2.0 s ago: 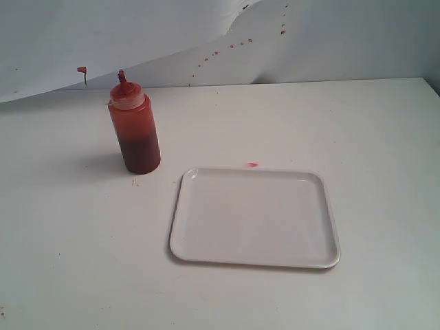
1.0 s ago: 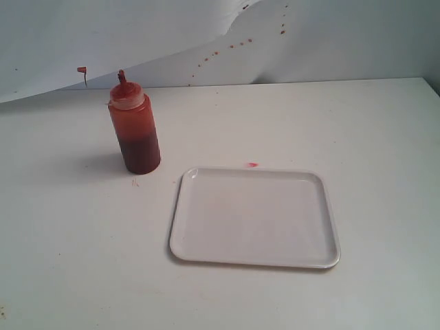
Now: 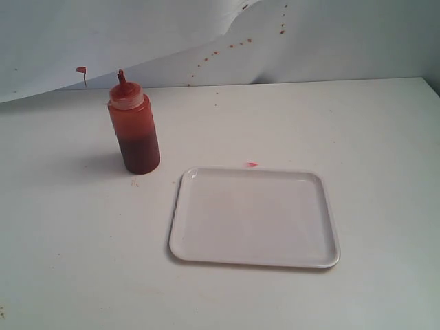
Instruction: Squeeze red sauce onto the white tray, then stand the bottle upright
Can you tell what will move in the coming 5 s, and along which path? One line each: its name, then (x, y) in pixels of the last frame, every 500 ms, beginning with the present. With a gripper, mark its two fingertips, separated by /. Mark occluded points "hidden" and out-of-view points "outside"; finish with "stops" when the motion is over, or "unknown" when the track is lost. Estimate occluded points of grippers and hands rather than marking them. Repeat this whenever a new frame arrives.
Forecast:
robot's left gripper: outside (47, 142)/(47, 142) (125, 166)/(125, 166) (127, 169)/(128, 170) (112, 162)/(147, 187) (101, 148)/(140, 167) (122, 148)/(155, 170) (146, 134)/(175, 160) (145, 132)/(178, 153) (143, 135)/(177, 155) (141, 134)/(175, 154)

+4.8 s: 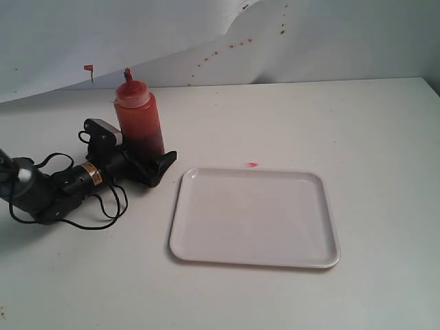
red sauce squeeze bottle: (140, 125) (139, 124) (140, 122) (141, 123) (135, 136) (126, 145) (137, 130) (177, 130) (197, 135) (214, 142) (209, 141)
robot's left gripper: (143, 134)/(176, 155) (141, 134)/(175, 153) (146, 136)/(169, 149) (147, 136)/(170, 150) (148, 145)/(164, 168) (142, 153)/(150, 185) (146, 128)/(156, 167) (185, 114)/(198, 156) (173, 100)/(187, 139) (191, 90)/(191, 124) (184, 87)/(179, 118)
robot's right gripper: outside outside outside outside outside outside outside outside (373, 85)/(385, 86) (317, 87)/(371, 77) (251, 96)/(310, 69)

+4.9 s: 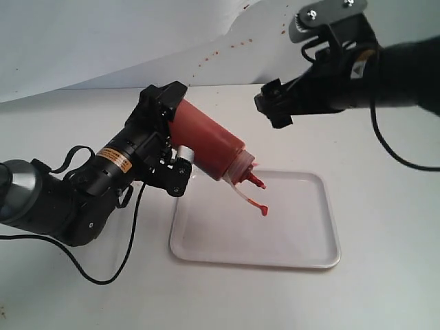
red sauce squeeze bottle: (208, 141) (212, 143) (217, 146) (222, 148) (222, 148) (222, 148) (221, 147) stops
robot's left gripper: (184, 87)/(179, 118) (190, 95)/(178, 121) (210, 97)/(194, 118) (211, 85)/(194, 106) (211, 85)/(194, 106) (211, 85)/(195, 106) (209, 83)/(193, 105) stops
robot's right gripper: (260, 101)/(320, 76) (208, 146)/(249, 113) (213, 168)/(243, 127) (202, 182)/(231, 143) (203, 178)/(221, 151) (203, 178)/(221, 151) (199, 168)/(222, 135) (201, 160)/(221, 133) (201, 160)/(221, 132) (200, 158)/(221, 132) (193, 163)/(226, 125)

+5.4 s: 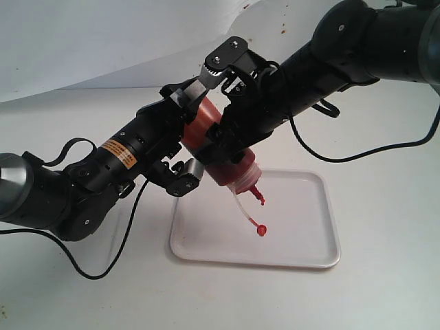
red sauce squeeze bottle: (219, 145) (219, 146) (217, 143) (211, 136) (198, 127) (178, 122) (125, 88) (111, 74) (133, 87) (150, 109) (152, 111)
robot's left gripper: (208, 82)/(192, 104) (208, 82)/(192, 105) (205, 81)/(190, 104) (194, 76)/(181, 102) (180, 72)/(175, 104) (148, 85)/(160, 121) (109, 96)/(144, 119) (122, 94)/(151, 102) (143, 108)/(168, 117) (156, 125)/(180, 137) (159, 131)/(182, 142)
robot's right gripper: (199, 159)/(223, 131) (203, 158)/(223, 134) (199, 159)/(226, 131) (204, 154)/(236, 111) (217, 127)/(248, 76) (250, 42)/(305, 14) (296, 67)/(360, 48) (247, 99)/(306, 77) (244, 109)/(298, 81) (243, 122)/(296, 98) (243, 121)/(296, 98)

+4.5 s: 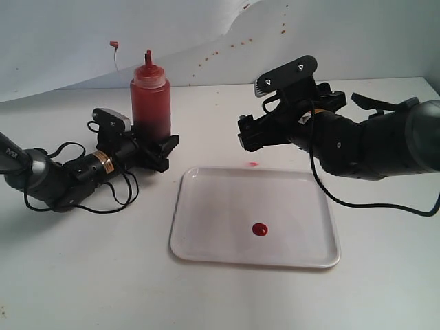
red sauce squeeze bottle: (151, 110) (152, 111) (152, 112) (153, 114) (154, 119) stops
robot's left gripper: (156, 126)/(180, 137) (159, 131)/(182, 142) (159, 132)/(181, 142) (161, 136)/(188, 149) (160, 136)/(189, 151) (159, 128)/(185, 149) (131, 120)/(146, 150) (113, 83)/(128, 107) (144, 49)/(156, 76) (150, 72)/(150, 75) (84, 128)/(84, 128)
robot's right gripper: (243, 122)/(296, 98) (243, 121)/(296, 98) (242, 121)/(295, 99) (242, 121)/(295, 99) (242, 121)/(295, 99) (242, 122)/(295, 100) (241, 125)/(294, 102) (245, 126)/(294, 107) (299, 66)/(299, 66) (383, 82)/(383, 82) (416, 136)/(416, 136)

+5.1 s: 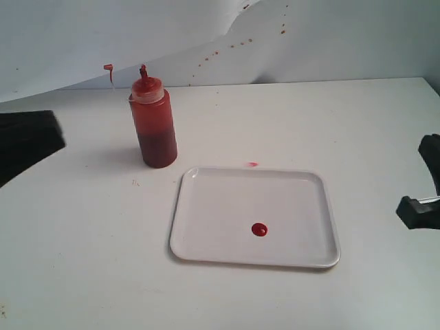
robot's left gripper: (53, 131)/(53, 131) outside outside outside outside outside outside outside outside stops
robot's right gripper: (427, 141)/(427, 141) outside outside outside outside outside outside outside outside outside outside

